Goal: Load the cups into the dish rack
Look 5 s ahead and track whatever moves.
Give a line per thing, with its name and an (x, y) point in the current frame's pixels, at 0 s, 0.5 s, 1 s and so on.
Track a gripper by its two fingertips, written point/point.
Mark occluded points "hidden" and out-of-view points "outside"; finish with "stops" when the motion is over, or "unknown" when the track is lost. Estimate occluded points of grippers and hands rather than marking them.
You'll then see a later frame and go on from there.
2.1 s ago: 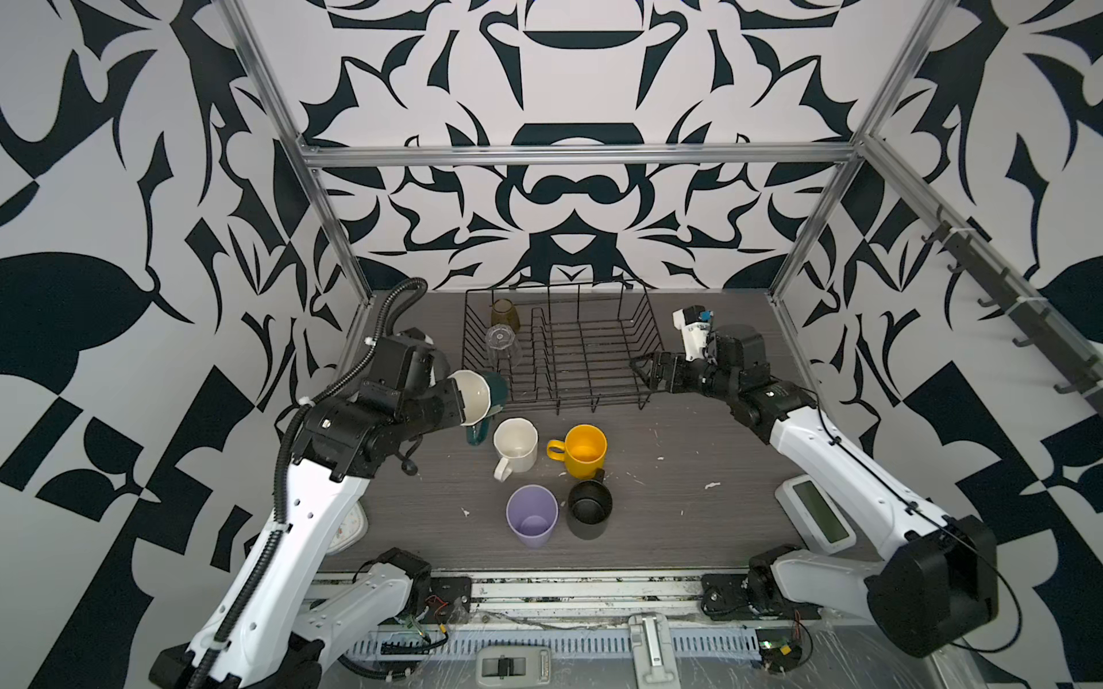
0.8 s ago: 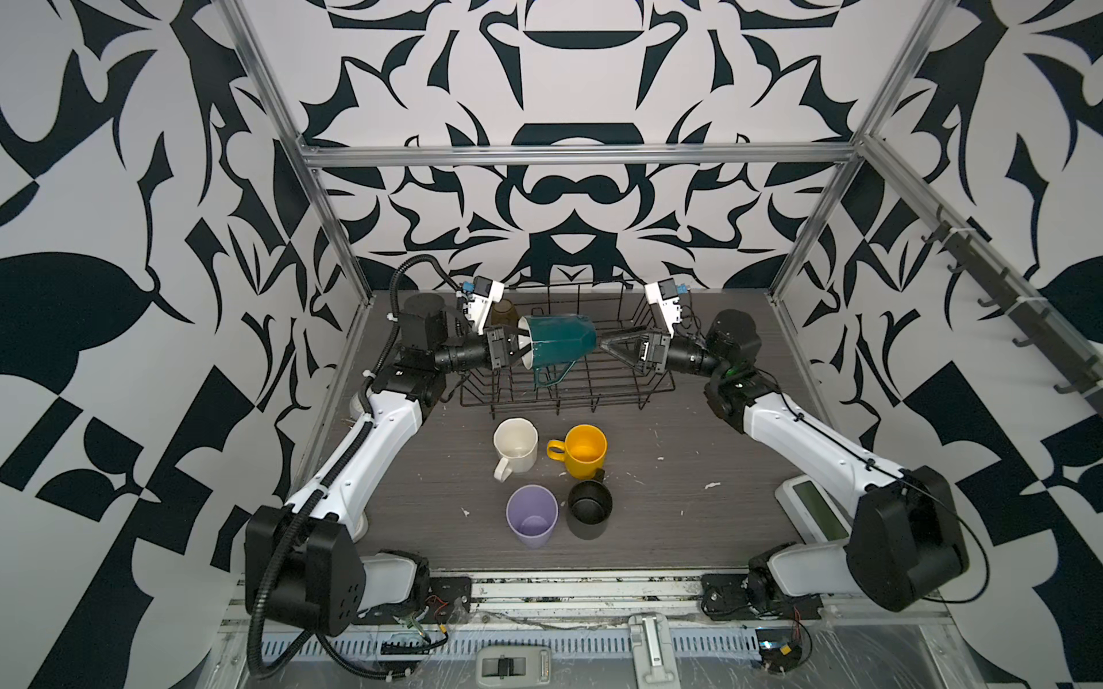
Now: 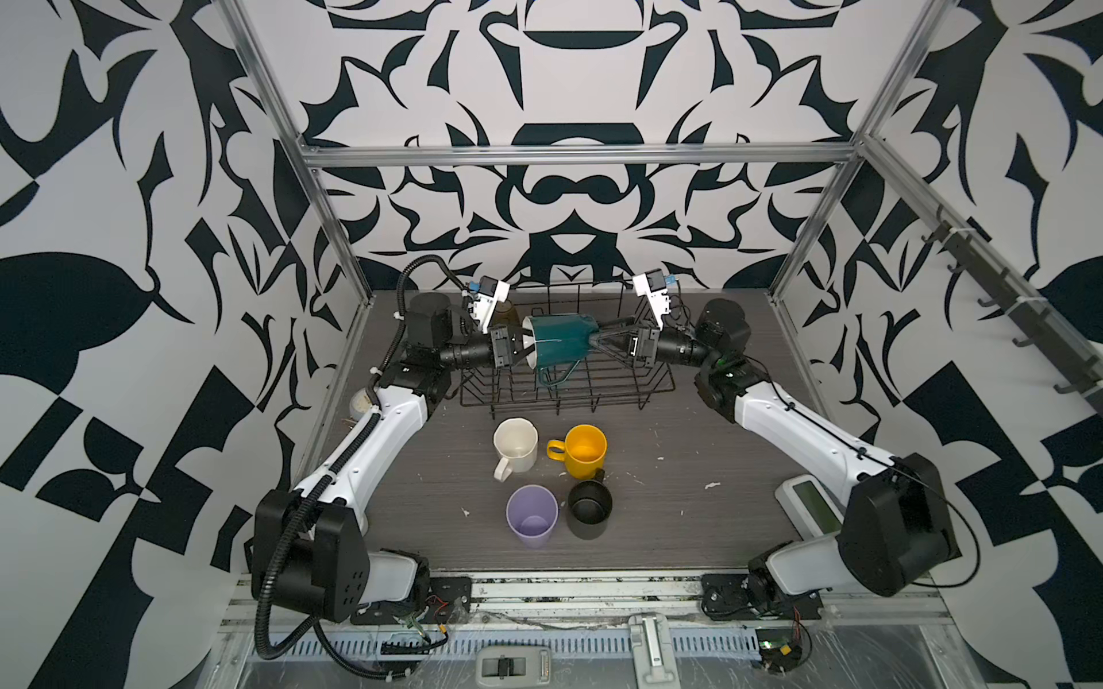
right gripper: (588, 339)/(593, 329) (584, 339)/(588, 336) (577, 348)/(582, 343) (572, 355)/(577, 348) (570, 358)/(576, 350) (572, 357)/(576, 350) (571, 355)/(576, 348) (570, 354)/(576, 347) (572, 350)/(577, 343) stops

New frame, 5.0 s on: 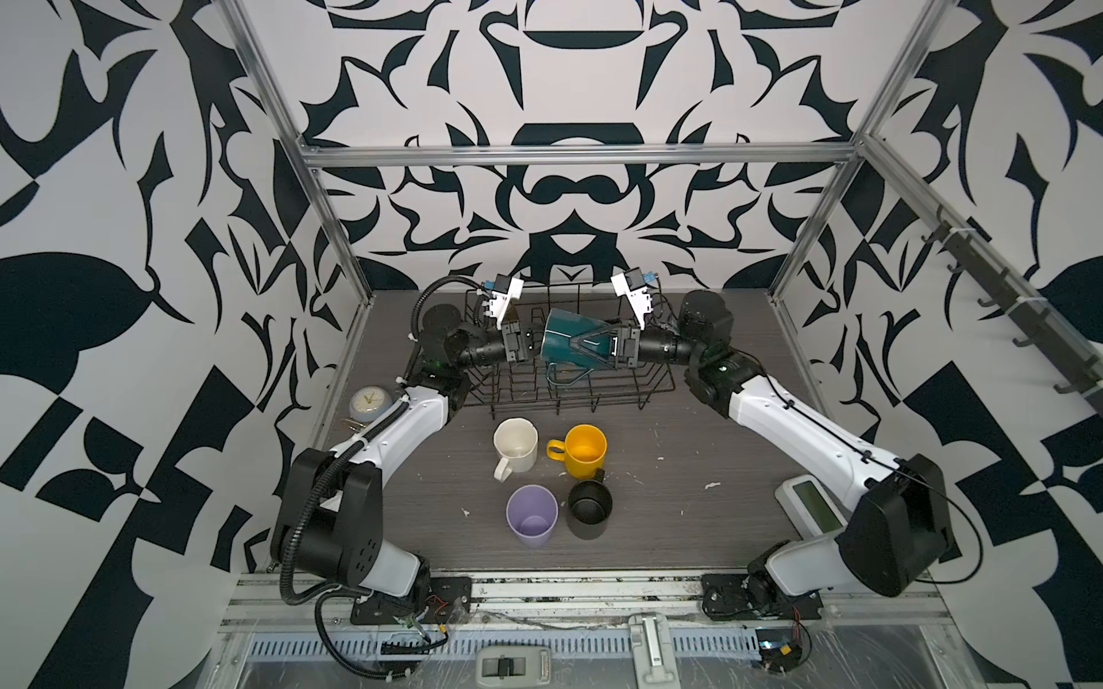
teal mug: (576, 341) (576, 339) (576, 338) (576, 338) (573, 342) (582, 340) (605, 337) (619, 340) stops
left gripper: (550, 334)/(551, 344) (550, 332)/(551, 344) (550, 331)/(551, 343) (548, 331)/(550, 343) (543, 331)/(546, 344) (529, 329)/(535, 343) (513, 330)/(520, 344) (486, 334)/(496, 350) (470, 344)/(483, 362) (460, 346)/(475, 367) (457, 347)/(472, 369)
right gripper: (570, 341)/(576, 336) (570, 339)/(575, 334) (568, 335)/(574, 333) (567, 334)/(574, 332) (563, 338)/(570, 335) (574, 337)/(580, 332) (593, 331)/(600, 325) (605, 337)/(614, 327) (604, 331)/(623, 327) stops

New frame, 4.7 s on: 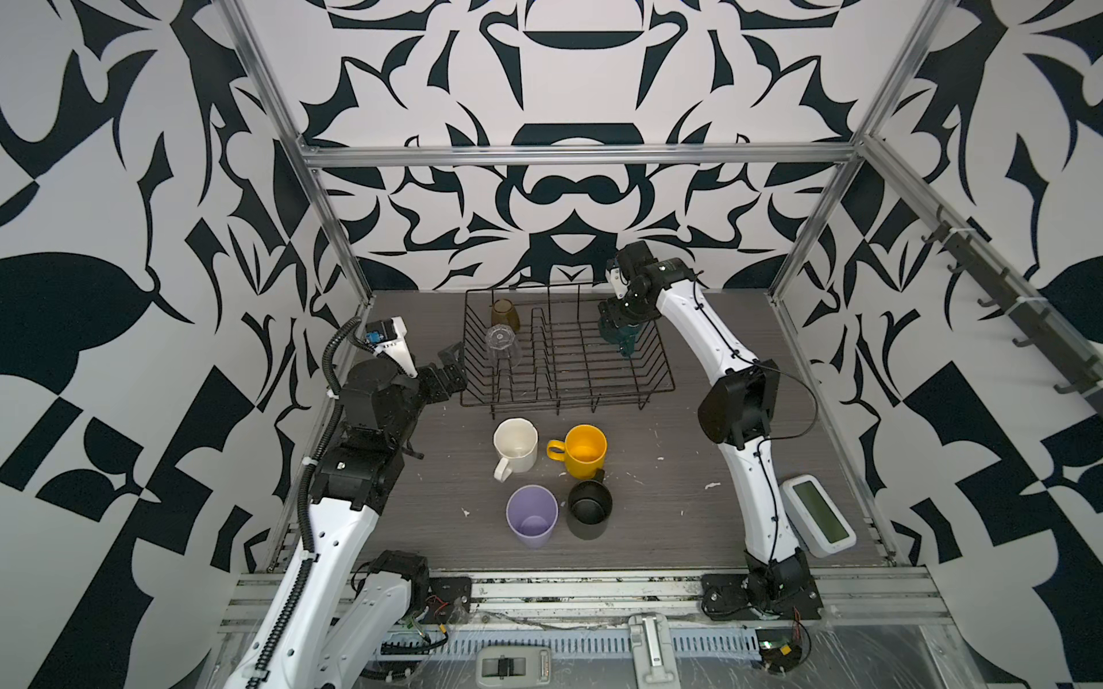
left gripper: (458, 344)/(474, 367) (457, 348)/(471, 370) (457, 348)/(471, 370) (457, 348)/(471, 370) (456, 349)/(471, 371) (456, 354)/(471, 376) (464, 375)/(475, 395) (482, 397)/(490, 413) (492, 411)/(494, 425) (500, 424)/(496, 434) (509, 437)/(498, 444)
right gripper: (603, 327)/(629, 326) (601, 329)/(629, 329) (601, 329)/(629, 329) (600, 329)/(631, 329) (600, 320)/(628, 319) (603, 316)/(624, 311) (612, 329)/(620, 319) (620, 343)/(625, 332) (619, 348)/(623, 336) stops

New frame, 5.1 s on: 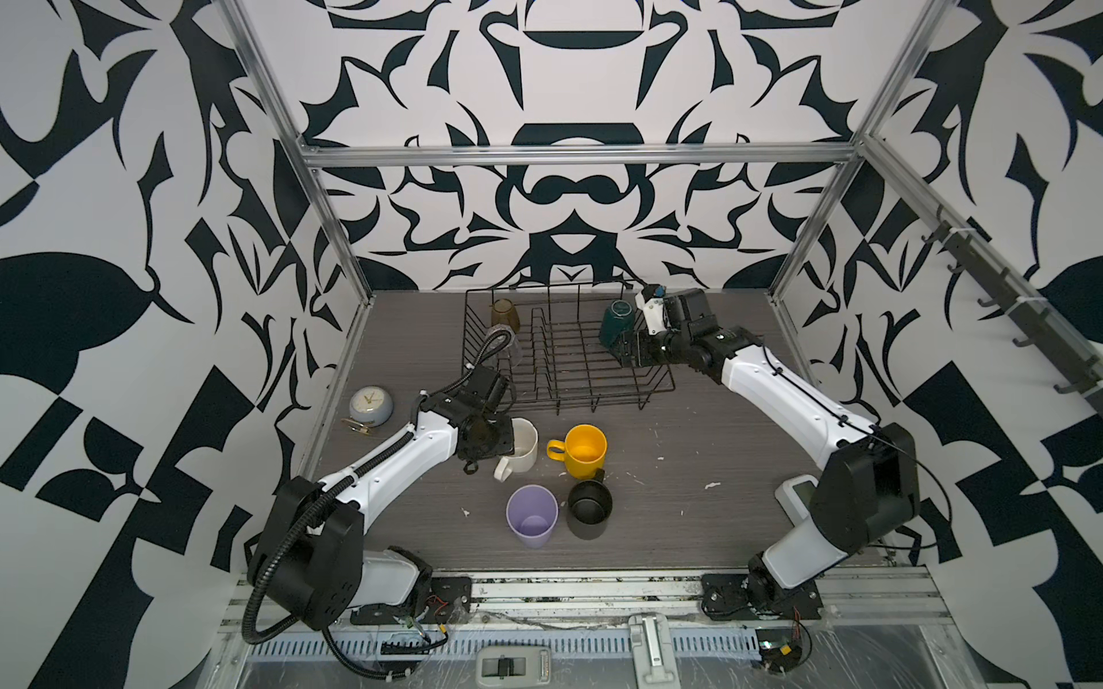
white mug: (515, 446) (514, 446) (507, 451) (478, 437) (472, 403) (503, 371) (517, 360) stops
left gripper: (510, 439)/(498, 446) (508, 441)/(498, 446) (503, 444)/(493, 450) (475, 434)/(468, 441) (463, 403)/(459, 411) (487, 372)/(485, 381) (496, 365)/(496, 374) stops
right gripper: (612, 353)/(617, 341) (612, 353)/(617, 341) (612, 353)/(617, 341) (609, 351)/(614, 339) (602, 345)/(608, 334) (584, 344)/(590, 336) (562, 357)/(569, 348) (543, 358)/(550, 350) (530, 358)/(537, 350) (518, 358)/(526, 351) (517, 362)/(525, 354)

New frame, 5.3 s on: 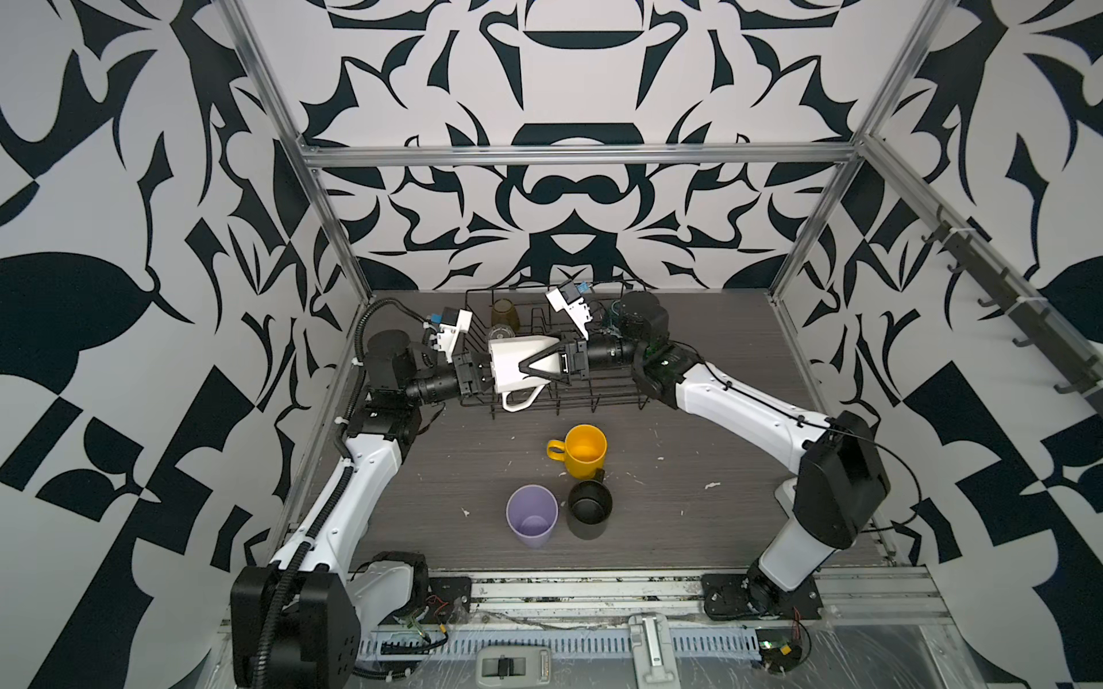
left gripper: (502, 369)/(502, 376) (502, 369)/(502, 377) (502, 369)/(502, 377) (499, 364)/(502, 376) (498, 357)/(502, 372) (494, 351)/(499, 367) stops

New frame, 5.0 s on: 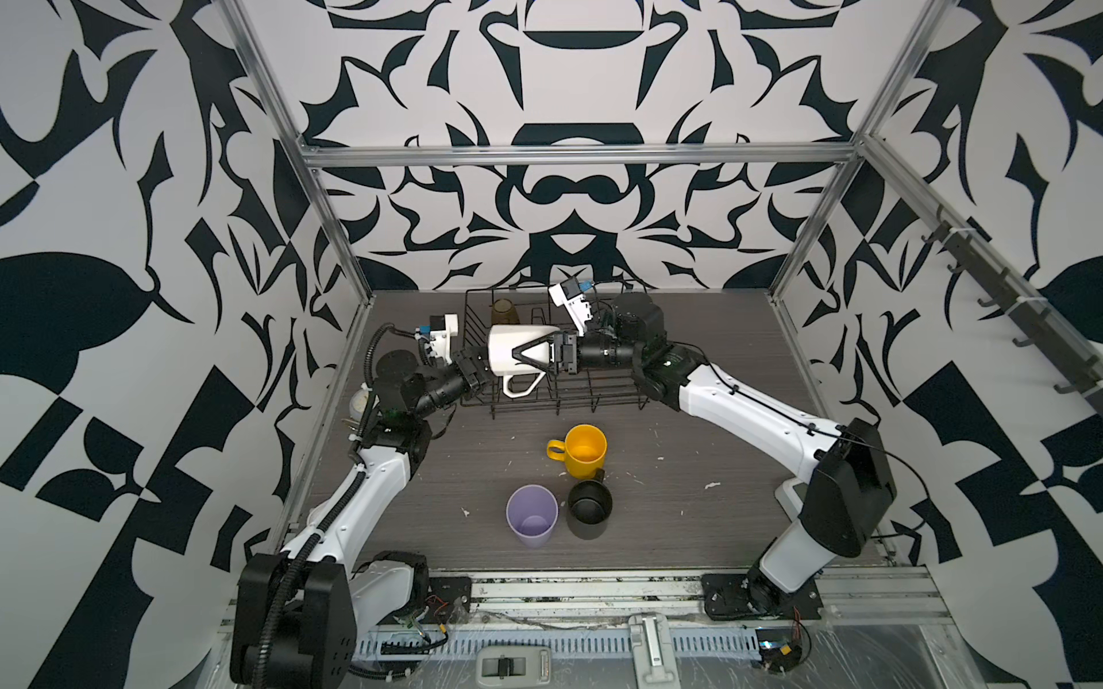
white mug: (524, 353) (533, 357) (558, 353) (599, 341) (609, 342) (612, 353) (612, 363) stops
left gripper: (491, 351)/(498, 367) (491, 348)/(500, 363) (488, 338)/(500, 353) (468, 341)/(482, 362) (461, 343)/(475, 366) stops
right gripper: (512, 353)/(521, 348) (521, 355)/(527, 348) (546, 351)/(553, 344) (586, 342)/(594, 334) (595, 348)/(609, 337) (597, 360)/(618, 349) (598, 370)/(621, 359) (599, 374)/(623, 364) (599, 377)/(624, 367) (598, 374)/(625, 366) (596, 367)/(624, 360)

